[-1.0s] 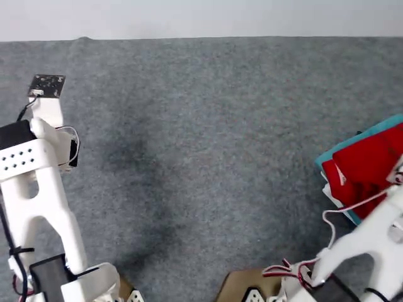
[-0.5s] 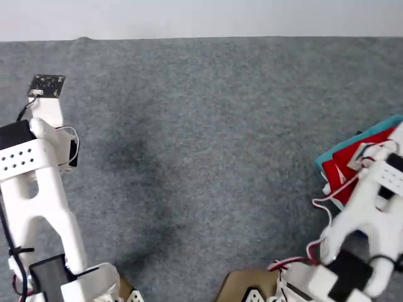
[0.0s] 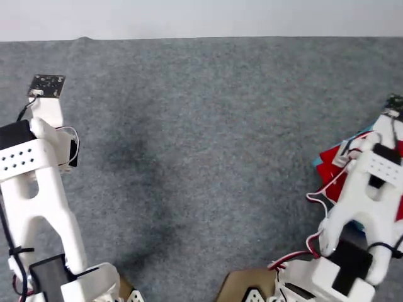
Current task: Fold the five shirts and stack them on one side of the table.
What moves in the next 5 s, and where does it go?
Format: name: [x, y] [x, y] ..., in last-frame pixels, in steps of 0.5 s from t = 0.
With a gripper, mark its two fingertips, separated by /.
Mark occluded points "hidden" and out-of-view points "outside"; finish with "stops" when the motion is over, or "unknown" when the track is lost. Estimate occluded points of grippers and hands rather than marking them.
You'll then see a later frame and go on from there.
left gripper: [65, 160]/[60, 161] [65, 160]/[60, 161] [65, 162]/[60, 163] [65, 164]/[60, 165] [65, 168]/[60, 169] [73, 164]/[68, 165] [87, 158]/[81, 159] [103, 169]/[98, 169] [118, 186]/[113, 186] [120, 198]/[115, 198] [122, 211]/[117, 210]
right gripper: [351, 183]/[355, 186] [363, 187]/[368, 191] [380, 197]/[385, 201] [394, 206]/[399, 211] [390, 206]/[394, 210] [355, 187]/[360, 190] [308, 183]/[313, 185] [278, 189]/[283, 190] [266, 199]/[271, 200] [267, 209]/[272, 210] [267, 219]/[273, 219]

